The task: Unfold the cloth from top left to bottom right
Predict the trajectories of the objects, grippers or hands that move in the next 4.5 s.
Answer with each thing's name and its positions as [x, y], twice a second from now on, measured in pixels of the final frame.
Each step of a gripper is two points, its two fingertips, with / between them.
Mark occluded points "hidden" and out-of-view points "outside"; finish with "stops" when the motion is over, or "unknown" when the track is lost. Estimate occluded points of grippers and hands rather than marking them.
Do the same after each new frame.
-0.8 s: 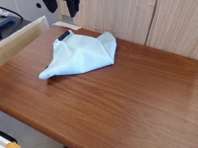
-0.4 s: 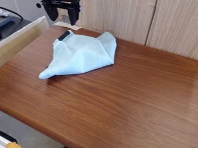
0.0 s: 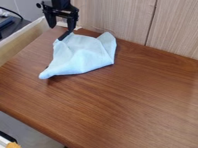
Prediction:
light blue cloth: [81, 55] [81, 55] [81, 55] [81, 55] [78, 54] [79, 54] [82, 64] [83, 74] [83, 77] [83, 77]
black robot gripper: [52, 28]/[71, 32] [49, 34]/[66, 39] [54, 40]/[61, 42] [56, 43]/[60, 44] [54, 32]/[58, 33] [63, 26]/[67, 27] [76, 58]/[79, 59] [84, 95]/[87, 97] [83, 109]/[85, 111] [77, 106]/[91, 115]

